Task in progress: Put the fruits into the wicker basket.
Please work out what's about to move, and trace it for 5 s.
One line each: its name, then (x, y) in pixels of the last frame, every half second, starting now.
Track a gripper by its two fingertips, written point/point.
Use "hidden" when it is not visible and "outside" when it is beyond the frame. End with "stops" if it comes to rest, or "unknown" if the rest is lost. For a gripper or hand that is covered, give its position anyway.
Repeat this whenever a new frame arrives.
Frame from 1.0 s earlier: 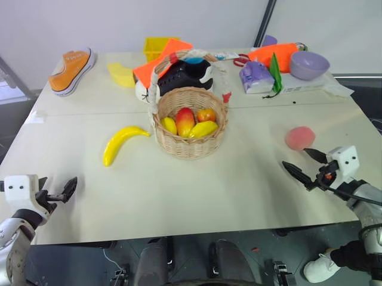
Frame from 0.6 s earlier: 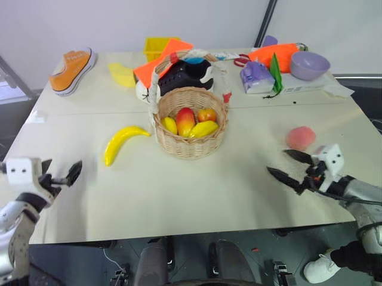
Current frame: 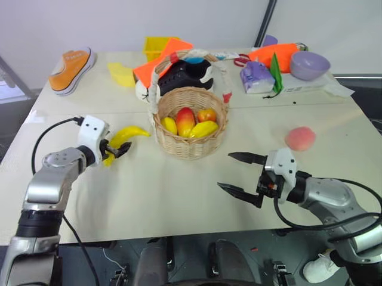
yellow banana: (121, 140) (116, 139) (140, 124) (192, 111) (203, 112) (203, 113) (198, 113) (198, 113) (197, 113) (202, 113) (317, 108)
pink peach: (301, 138) (301, 138) (306, 141) (306, 141) (306, 141) (306, 141) (268, 116) (187, 110) (172, 107) (179, 105) (298, 92)
wicker basket: (190, 113) (190, 113) (196, 113) (196, 113) (196, 113) (196, 113) (192, 113) (192, 113) (189, 113) (196, 111) (309, 104)
red-yellow mango: (185, 122) (185, 122) (191, 121) (191, 121) (191, 121) (191, 121) (186, 120) (186, 120) (184, 120) (190, 119) (298, 108)
yellow lemon: (169, 126) (169, 126) (175, 126) (175, 126) (175, 126) (175, 126) (171, 126) (171, 126) (168, 126) (174, 125) (281, 104)
yellow starfruit: (203, 129) (203, 129) (209, 129) (209, 129) (209, 129) (209, 129) (205, 129) (205, 129) (202, 129) (207, 129) (307, 122)
small red-orange apple: (206, 116) (206, 116) (212, 116) (212, 116) (212, 116) (212, 116) (208, 116) (208, 116) (205, 116) (209, 116) (320, 120)
left gripper: (110, 132)/(131, 142) (106, 139)/(116, 144) (124, 122)/(141, 131) (181, 110)/(191, 115) (195, 112)/(210, 133) (226, 128)/(240, 159) (175, 120)/(192, 142) (144, 119)/(162, 138) (156, 120)/(174, 141) (160, 120)/(178, 141) (169, 120)/(186, 141)
right gripper: (217, 183)/(227, 154) (215, 188)/(226, 157) (217, 178)/(227, 149) (221, 171)/(234, 144) (280, 146)/(304, 134) (295, 138)/(315, 134) (260, 119)/(278, 106) (181, 119)/(202, 97) (213, 105)/(237, 85) (226, 89)/(238, 88) (340, 113)/(346, 102)

